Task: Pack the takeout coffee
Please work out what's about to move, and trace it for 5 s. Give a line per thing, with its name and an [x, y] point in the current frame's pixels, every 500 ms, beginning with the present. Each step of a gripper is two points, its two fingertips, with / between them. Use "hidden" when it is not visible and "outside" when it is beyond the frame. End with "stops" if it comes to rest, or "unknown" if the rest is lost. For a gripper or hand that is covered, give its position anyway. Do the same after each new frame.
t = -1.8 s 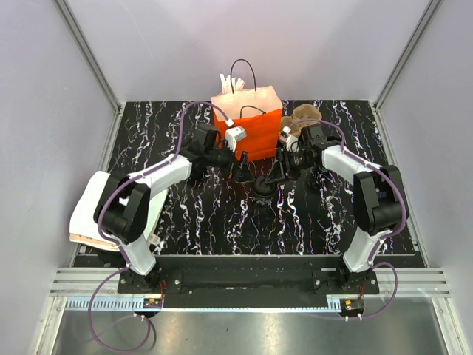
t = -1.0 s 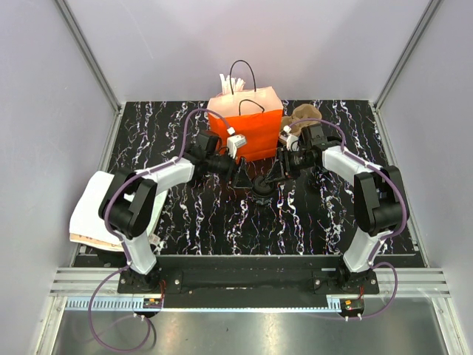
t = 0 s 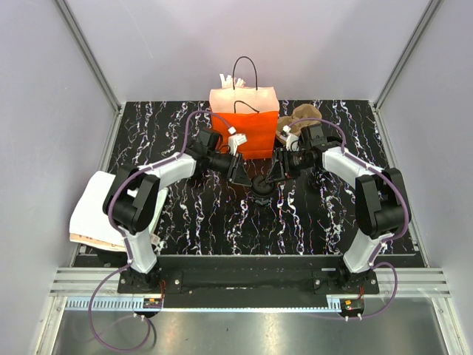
robot's left gripper: [250, 184]/[251, 185] [249, 184]/[252, 185] [244, 181]/[252, 186] [245, 177]/[253, 185] [245, 180]/[256, 190] [249, 181]/[259, 192] stops

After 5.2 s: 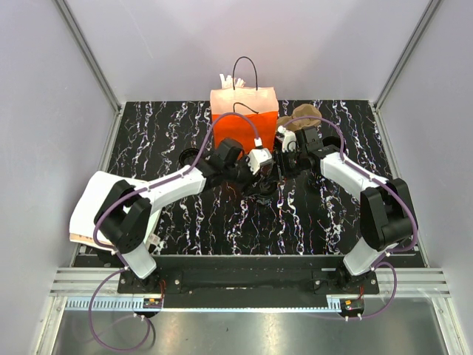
robot's left gripper: [255, 184]/[261, 194] [256, 184]/[261, 193] [258, 183]/[264, 192] [259, 182]/[265, 190] [255, 185]/[258, 192] [255, 187]/[257, 191] [250, 191]/[250, 191] [248, 200]/[248, 200] [250, 207]/[250, 207] [247, 200]/[247, 200] [251, 186]/[251, 186]

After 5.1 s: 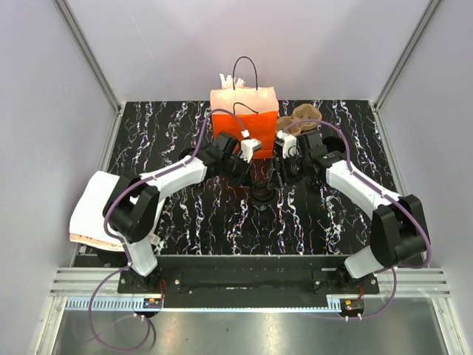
robot's left gripper: [252, 185]/[252, 185] [240, 181]/[240, 181] [248, 194]/[248, 194] [250, 193]/[251, 194] [248, 196]/[252, 197] [249, 197]/[252, 198] [250, 198]/[252, 197] stops

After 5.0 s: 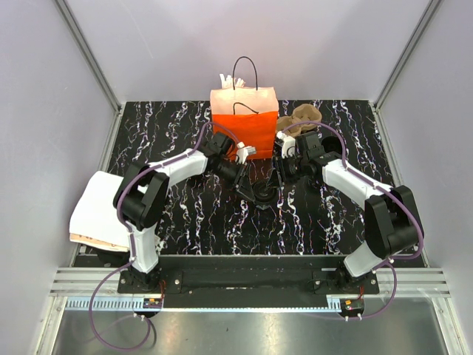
black lidded coffee cup: [264, 195] [262, 198] [258, 202] [251, 206] [247, 208] [245, 209] [244, 208] [244, 207] [245, 205] [247, 205] [249, 205]
robot's left gripper: [253, 200]/[254, 200] [250, 195]/[256, 197] [251, 189]/[258, 193] [238, 186]/[246, 193] [230, 204]/[238, 215] [226, 202]/[235, 214] [225, 204]/[234, 215] [226, 204]/[234, 214] [227, 201]/[236, 212] [230, 199]/[239, 209] [234, 193]/[243, 203]
robot's right gripper: [267, 186]/[272, 185] [267, 185]/[272, 184] [268, 189]/[273, 188] [267, 192]/[278, 188] [262, 197]/[273, 191] [259, 201]/[266, 197] [254, 203]/[259, 199] [257, 195]/[263, 191] [264, 196]/[270, 194] [263, 197]/[267, 197] [268, 188]/[272, 186]

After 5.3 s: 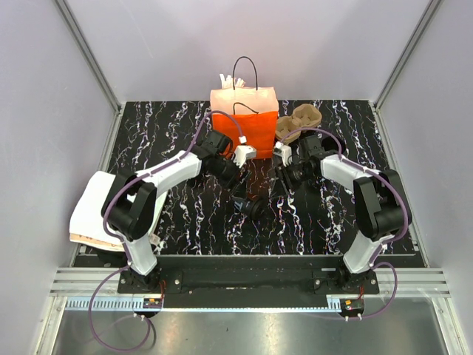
black lidded coffee cup: [250, 205] [250, 205] [250, 204] [241, 202] [237, 202] [235, 203] [234, 207] [236, 204] [238, 200] [241, 195] [244, 189]
robot's left gripper: [238, 188]/[246, 197] [239, 190]/[248, 199] [241, 181]/[249, 192] [227, 191]/[235, 203] [225, 189]/[234, 205] [224, 192]/[231, 209] [226, 200]/[232, 217] [227, 203]/[232, 215] [229, 202]/[231, 212] [237, 197]/[233, 209] [244, 192]/[236, 205]
robot's right gripper: [270, 197]/[275, 194] [269, 210]/[274, 202] [265, 203]/[270, 196] [256, 193]/[263, 187] [252, 192]/[258, 188] [249, 192]/[255, 189] [247, 193]/[254, 190] [248, 193]/[254, 191] [250, 189]/[256, 187] [259, 175]/[264, 170] [262, 172]/[265, 167]

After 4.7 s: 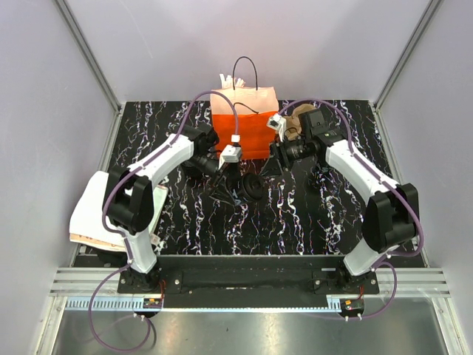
black lidded coffee cup: [245, 189] [243, 189] [242, 189] [242, 189] [242, 189] [242, 190] [242, 191] [250, 185] [266, 176] [281, 179] [289, 182]
robot's left gripper: [244, 190]/[237, 203] [243, 191]/[235, 204] [242, 190]/[234, 203] [241, 190]/[234, 203] [241, 192]/[234, 204] [240, 193]/[234, 205] [240, 192]/[233, 207] [237, 186]/[235, 201] [231, 175]/[237, 188] [242, 174]/[253, 185] [256, 177]/[268, 186]
robot's right gripper: [260, 175]/[263, 170] [263, 172]/[267, 167] [259, 183]/[262, 179] [258, 181]/[260, 177] [257, 180]/[259, 177] [256, 181]/[256, 180] [256, 181]/[256, 181] [261, 176]/[261, 176] [279, 167]/[279, 167] [293, 173]/[293, 173] [299, 175]/[299, 175]

